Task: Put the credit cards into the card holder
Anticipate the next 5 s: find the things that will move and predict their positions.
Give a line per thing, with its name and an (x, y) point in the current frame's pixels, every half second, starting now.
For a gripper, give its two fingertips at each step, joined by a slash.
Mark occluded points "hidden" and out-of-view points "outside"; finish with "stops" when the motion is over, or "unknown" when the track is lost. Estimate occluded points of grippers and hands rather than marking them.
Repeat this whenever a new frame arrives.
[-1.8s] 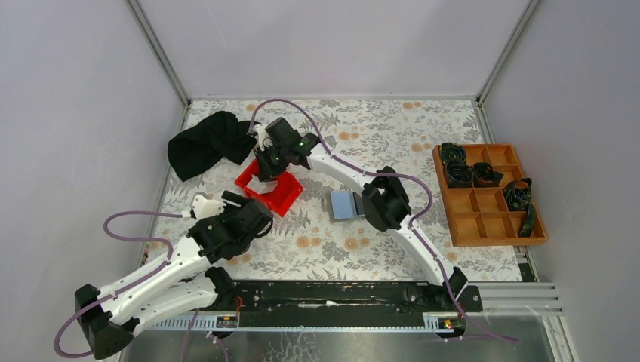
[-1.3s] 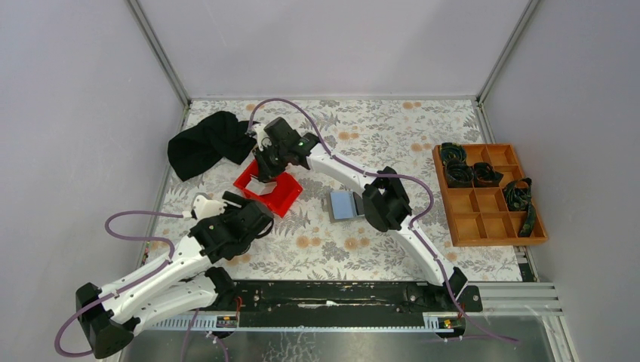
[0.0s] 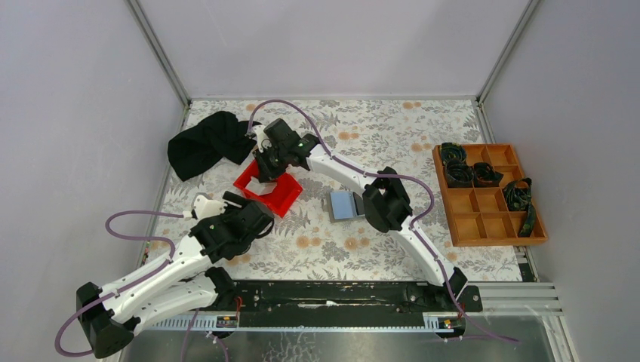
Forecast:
red plastic bin: (268, 187) (268, 187) (268, 187) (268, 187) (270, 186) (274, 182) (279, 179) (282, 176) stops
black credit card: hidden (264, 177) (265, 176) (266, 175) (266, 173) (268, 169) hidden hidden hidden (297, 155) (313, 174)
robot's left gripper: (243, 220)/(253, 201) (243, 220)/(253, 201) (243, 220)/(253, 202) (243, 220)/(253, 202) (242, 222)/(253, 203) (242, 223)/(253, 205) (242, 224)/(253, 205) (243, 223)/(254, 205) (245, 212)/(258, 195) (257, 188)/(276, 174) (297, 173)/(315, 173)
robot's right gripper: (260, 181)/(261, 180) (262, 178)/(262, 177) (266, 171)/(266, 171) (269, 170)/(269, 170) (266, 171)/(266, 171) (266, 171)/(266, 171) (273, 164)/(273, 164) (282, 162)/(282, 162) (290, 153)/(290, 153) (302, 141)/(302, 141) (333, 155)/(333, 155)

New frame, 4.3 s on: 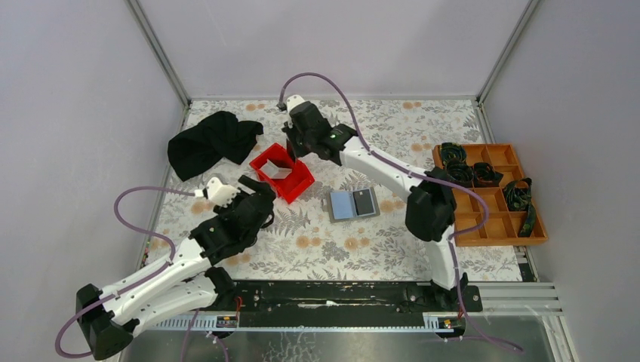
black credit card: (291, 149) (308, 168) (324, 187) (337, 203) (333, 206) (331, 205) (333, 204) (334, 194) (334, 182) stops
robot's left gripper: (250, 201)/(267, 184) (277, 173)/(298, 167) (320, 182)/(330, 188) (324, 191)/(330, 200) (329, 196)/(332, 203) (333, 200)/(333, 204) (333, 201)/(333, 201) (333, 187)/(333, 187) (334, 178)/(334, 178) stops
robot's right gripper: (294, 145)/(294, 145) (324, 144)/(324, 144) (343, 178)/(343, 178) (345, 194)/(345, 194) (341, 195)/(341, 195) (341, 190)/(341, 190) (341, 187)/(341, 187) (342, 177)/(350, 175) (345, 184)/(352, 183) (343, 178)/(350, 178) (345, 178)/(346, 178)

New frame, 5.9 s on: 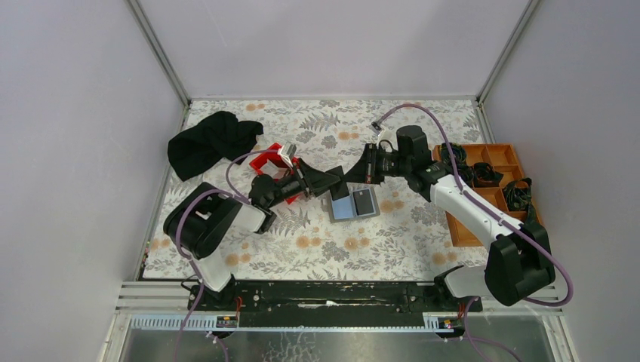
black credit card: (337, 183) (344, 188) (353, 195) (356, 197) (357, 198) (355, 199) (355, 200) (357, 203) (356, 205) (352, 206) (348, 208)
robot's left gripper: (339, 177)/(339, 174) (328, 180)/(331, 176) (333, 198)/(334, 198) (335, 208)/(335, 208) stops
robot's right gripper: (343, 178)/(343, 178) (352, 180)/(352, 180) (359, 191)/(359, 191) (361, 193)/(361, 193) (361, 194)/(361, 194) (360, 195)/(360, 195) (358, 195)/(358, 195) (360, 201)/(360, 201) (358, 202)/(358, 202) (353, 203)/(353, 203) (352, 209)/(355, 210)

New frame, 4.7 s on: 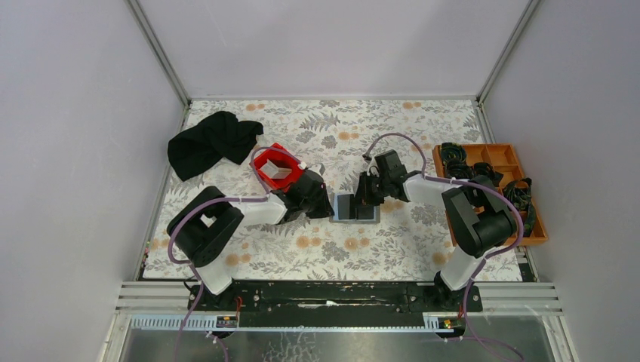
black credit card: (350, 207) (347, 209) (346, 209) (344, 210) (343, 210) (341, 210) stops
robot's left gripper: (333, 212)/(333, 212) (335, 211)/(335, 211) (335, 211)/(335, 211) (335, 212)/(335, 212) (334, 214)/(334, 214) (333, 216)/(336, 215) (330, 215)/(336, 214) (324, 209)/(336, 208) (322, 212)/(334, 210) stops
robot's right gripper: (352, 205)/(353, 205) (352, 211)/(356, 211) (350, 213)/(355, 213) (348, 214)/(353, 214) (345, 213)/(350, 213) (343, 209)/(349, 209) (348, 197)/(361, 196) (365, 202)/(381, 202) (368, 209)/(384, 210) (367, 210)/(381, 213) (361, 207)/(374, 211)

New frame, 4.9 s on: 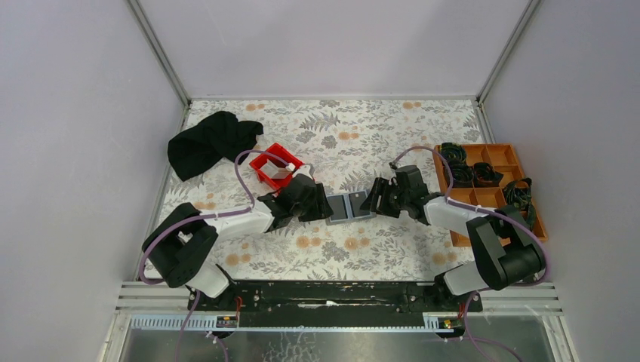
grey folding card holder with blue pockets: (349, 206) (347, 205) (343, 204) (339, 201) (334, 201) (331, 201) (332, 202) (333, 203) (332, 203) (333, 204) (336, 208)
robot's left gripper: (320, 213)/(333, 212) (319, 215)/(332, 213) (319, 217)/(331, 216) (320, 217)/(333, 215) (321, 216)/(334, 214) (320, 215)/(332, 213) (312, 211)/(325, 208) (311, 192)/(324, 189) (313, 181)/(326, 178) (317, 189)/(328, 187) (316, 205)/(327, 204)
robot's right gripper: (362, 207)/(375, 210) (363, 208)/(373, 211) (360, 204)/(369, 207) (354, 198)/(362, 201) (341, 202)/(349, 203) (336, 203)/(344, 204) (328, 205)/(337, 207) (325, 214)/(334, 215) (327, 214)/(335, 215) (329, 215)/(337, 215) (342, 219)/(350, 218)

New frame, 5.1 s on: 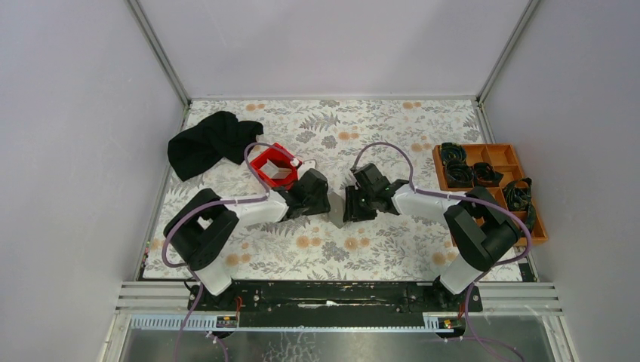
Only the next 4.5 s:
robot's left gripper: (318, 208)/(329, 207) (324, 222)/(335, 221) (329, 225)/(340, 224) (327, 198)/(343, 196) (298, 201)/(314, 199) (304, 204)/(319, 202) (309, 210)/(324, 207) (319, 216)/(333, 214) stops
robot's right gripper: (345, 219)/(353, 219) (349, 214)/(355, 214) (343, 199)/(349, 199) (341, 190)/(347, 190) (340, 185)/(347, 185) (343, 181)/(351, 180) (354, 192)/(362, 192) (357, 200)/(365, 200) (358, 204)/(366, 203) (354, 202)/(361, 201)

